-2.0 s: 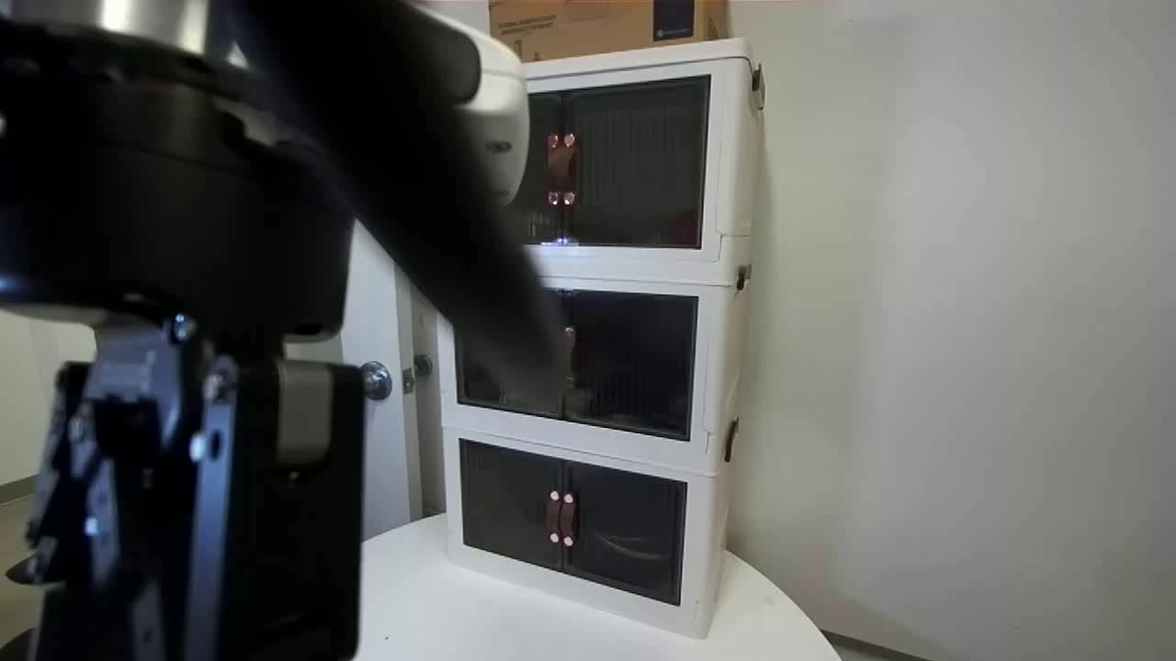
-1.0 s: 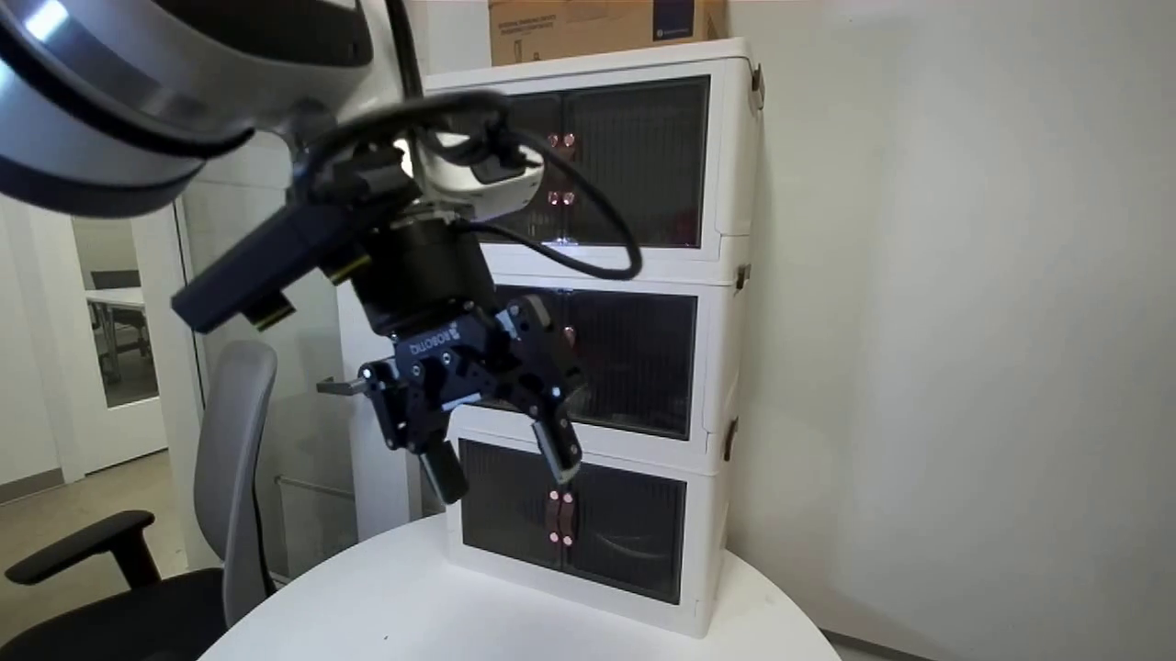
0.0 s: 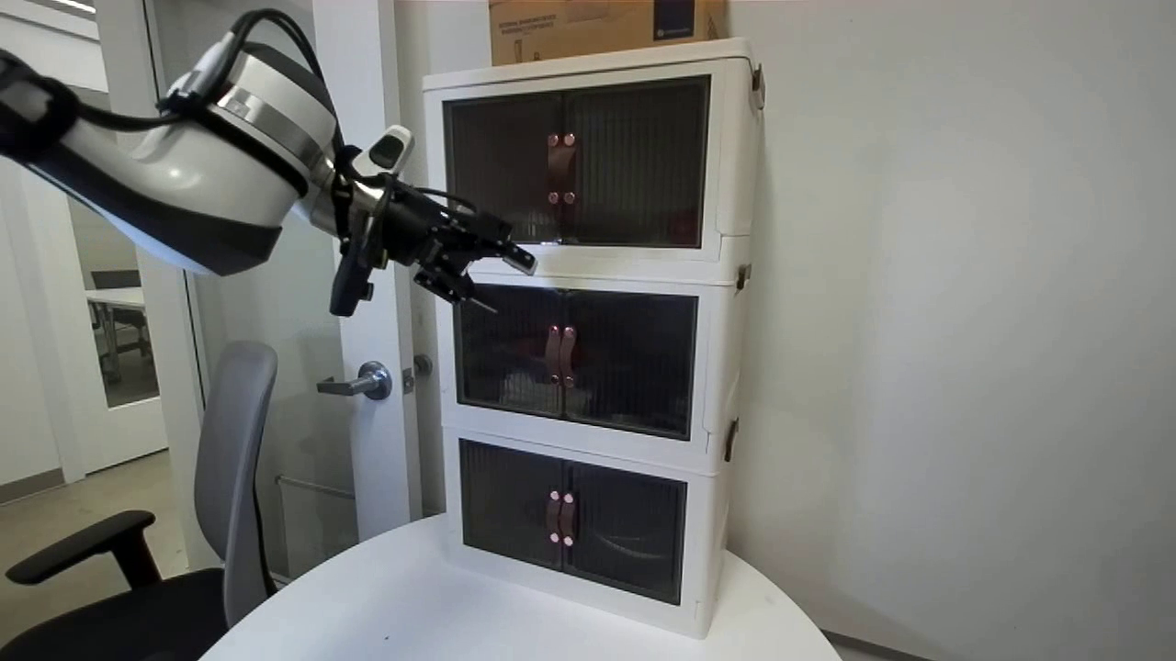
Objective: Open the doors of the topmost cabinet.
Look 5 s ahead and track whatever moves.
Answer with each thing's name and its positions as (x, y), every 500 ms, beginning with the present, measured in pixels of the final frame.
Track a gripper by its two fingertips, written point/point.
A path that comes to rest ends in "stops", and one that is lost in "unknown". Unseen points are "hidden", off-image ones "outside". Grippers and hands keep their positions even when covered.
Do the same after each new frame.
smoky translucent cabinet door with brown handle: (503, 169) (503, 169) (503, 169) (503, 169) (503, 169) (503, 169) (503, 169) (498, 167) (463, 163) (425, 160) (467, 164)
gripper: (536, 271)/(503, 305) (535, 191)/(511, 219) (555, 150)/(535, 172) (568, 127)/(554, 143) (579, 147)/(561, 157) (592, 164)/(570, 174) (581, 158)/(559, 175) (564, 153)/(545, 173) (506, 151)/(478, 175) (435, 154)/(396, 171) (438, 168)/(398, 171)

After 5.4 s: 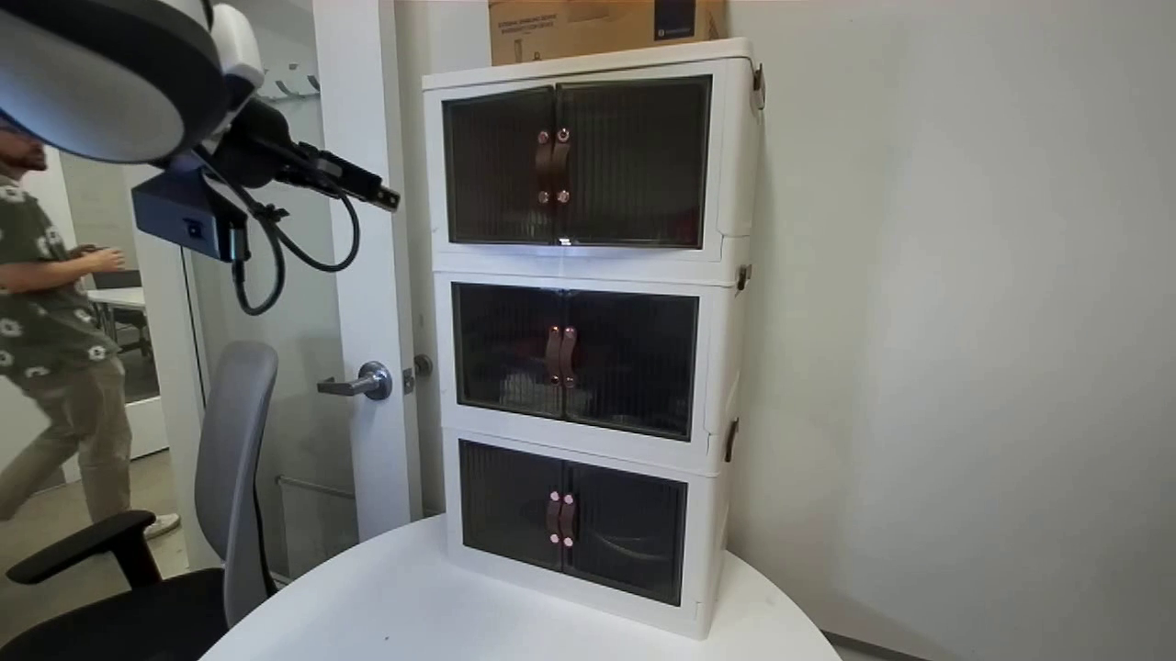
gripper: (394, 205)/(342, 193) (379, 225)/(304, 198) (471, 279)/(373, 252) (532, 337)/(442, 326) (586, 247)/(505, 243) (621, 175)/(540, 170) (614, 178)/(539, 169) (614, 177)/(538, 168) (614, 177)/(538, 169) (614, 177)/(538, 169) (622, 171)/(548, 164)

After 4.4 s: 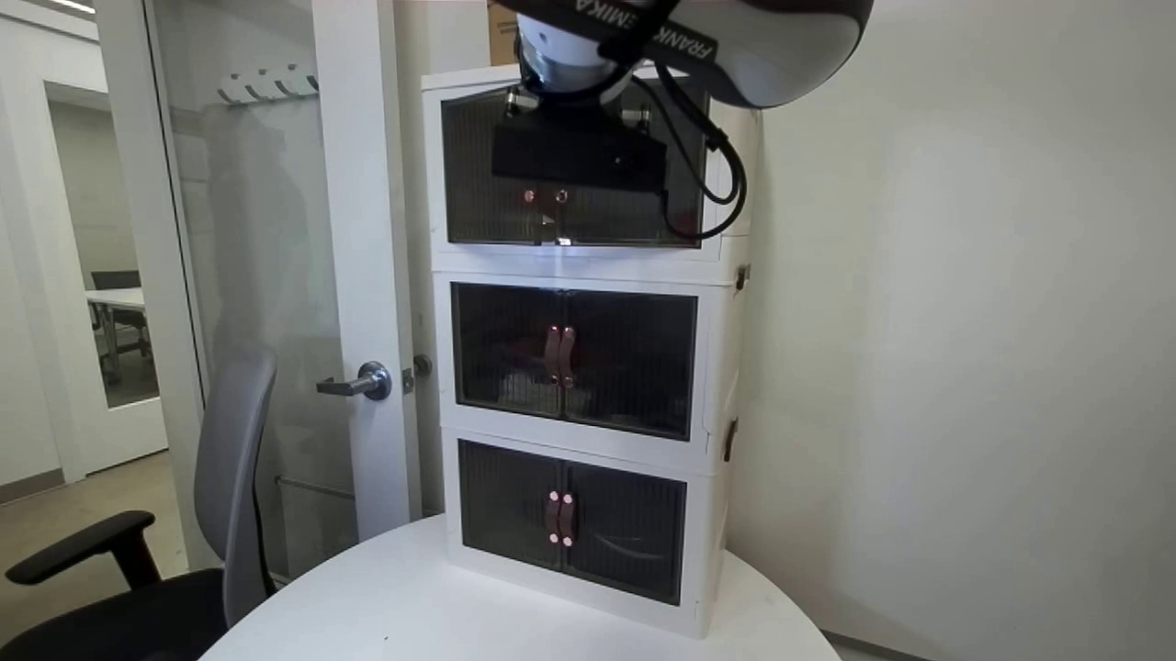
smoky translucent cabinet door with brown handle: (494, 167) (494, 167) (497, 167) (499, 167) (498, 167) (495, 167) (492, 166) (487, 165) (467, 163) (449, 161) (441, 161)
gripper: (614, 177)/(538, 169) (617, 177)/(541, 169) (603, 131)/(536, 133) (570, 104)/(506, 110) (602, 121)/(536, 129) (595, 170)/(528, 168) (566, 186)/(500, 181) (515, 156)/(445, 149) (480, 144)/(404, 133) (443, 114)/(360, 95) (442, 132)/(366, 127)

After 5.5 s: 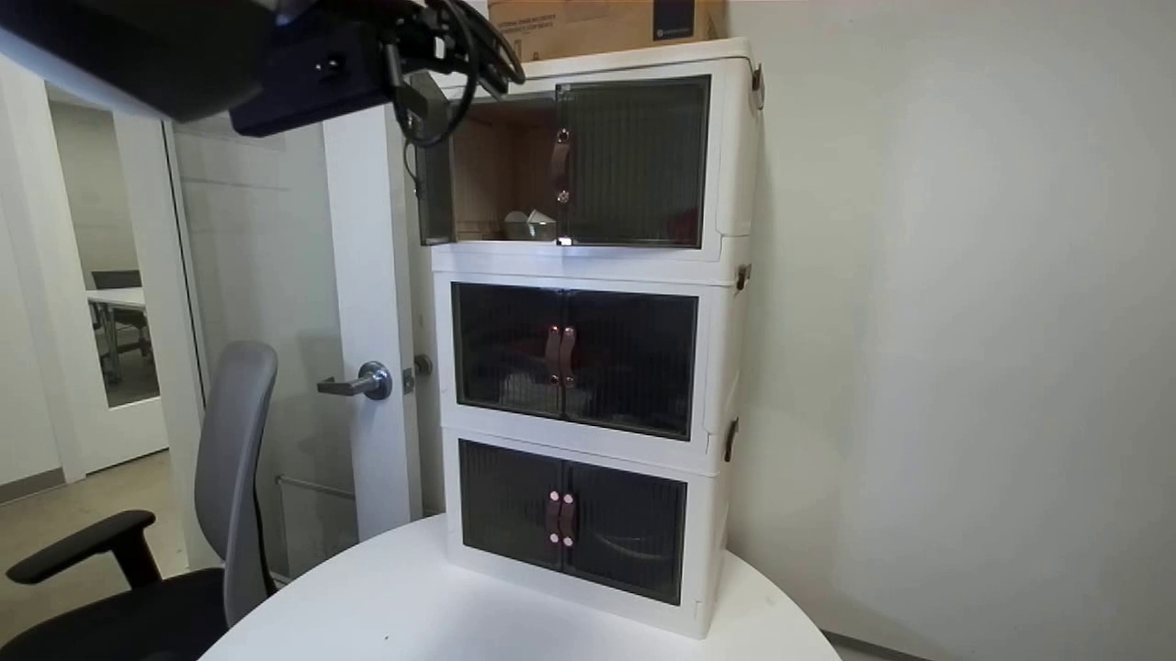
gripper: (499, 96)/(426, 114) (511, 196)/(440, 206) (566, 169)/(500, 188) (579, 142)/(515, 162) (549, 162)/(481, 166) (517, 155)/(446, 150) (583, 137)/(514, 145) (576, 195)/(511, 204) (569, 205)/(505, 214) (568, 172)/(505, 185) (546, 179)/(480, 182)

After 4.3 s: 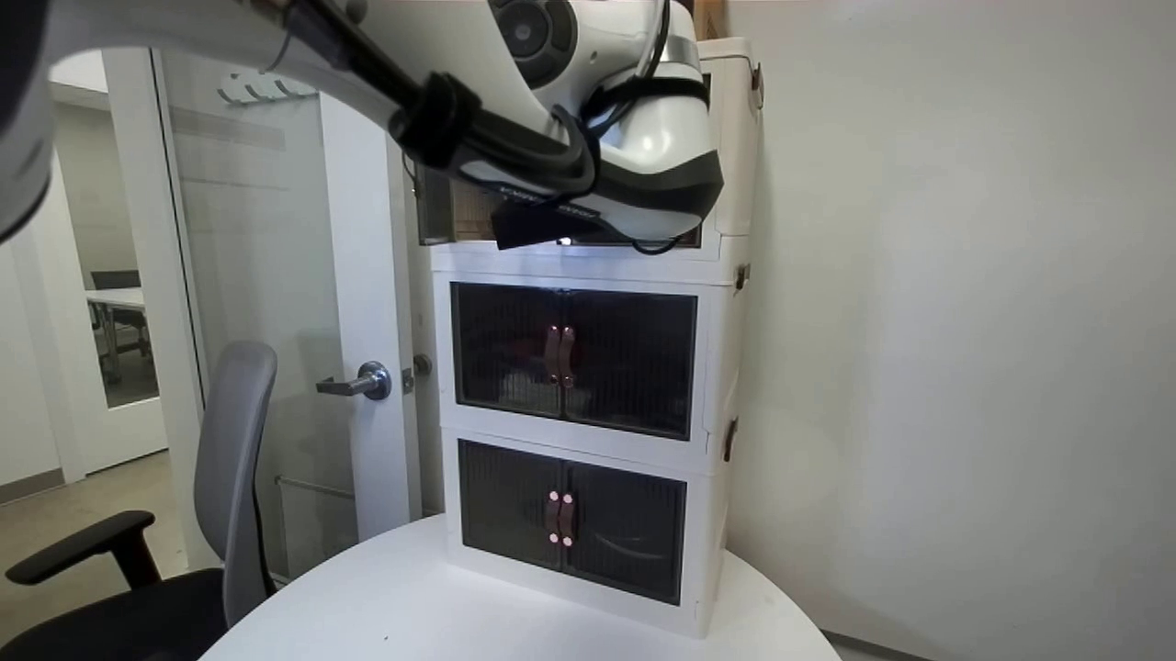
gripper: (569, 189)/(506, 200) (554, 175)/(490, 184) (546, 176)/(479, 177) (566, 145)/(493, 144) (609, 75)/(527, 73) (633, 44)/(553, 61) (581, 76)/(513, 103) (549, 91)/(489, 115) (554, 82)/(513, 122) (573, 11)/(546, 72) outside/(590, 53)

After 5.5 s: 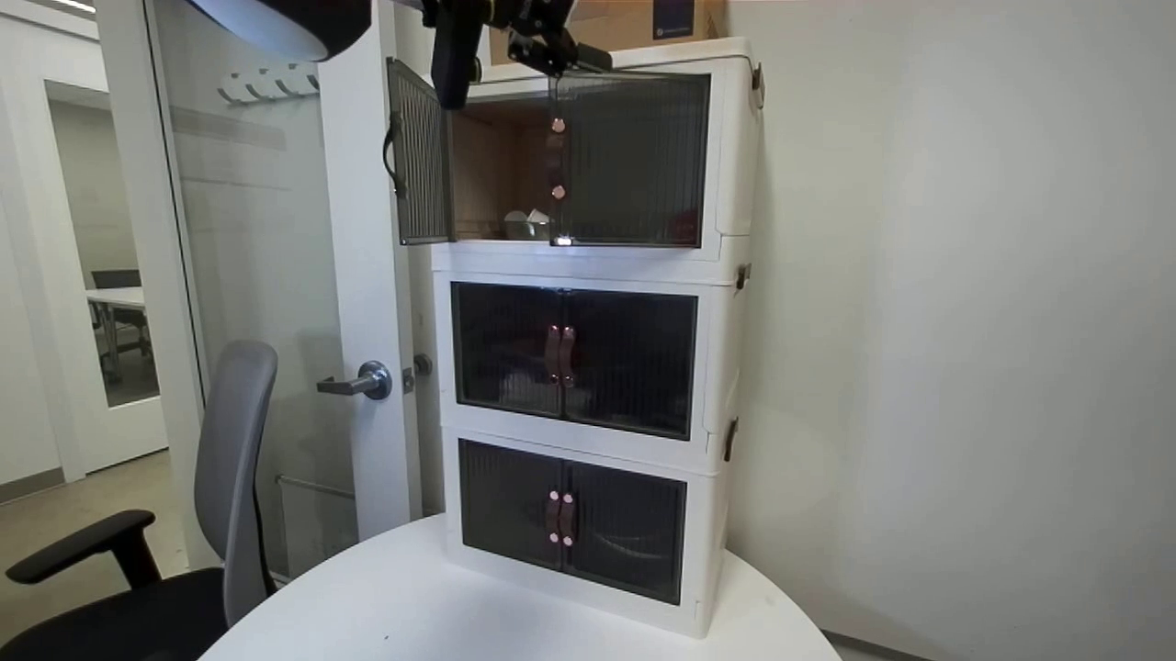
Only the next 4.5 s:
smoky translucent cabinet door with brown handle: (423, 160) (421, 160) (411, 160) (397, 161) (415, 160) stops
smoky translucent cabinet door with brown handle: (628, 162) (628, 162) (629, 162) (634, 160) (644, 155) (667, 149) (693, 144) stops
gripper: outside/(612, 61) outside/(508, 34) (517, 144)/(464, 150) (562, 145)/(511, 167) (592, 77)/(546, 121) (689, 15)/(635, 87) outside/(631, 43) outside outside/(308, 23) outside

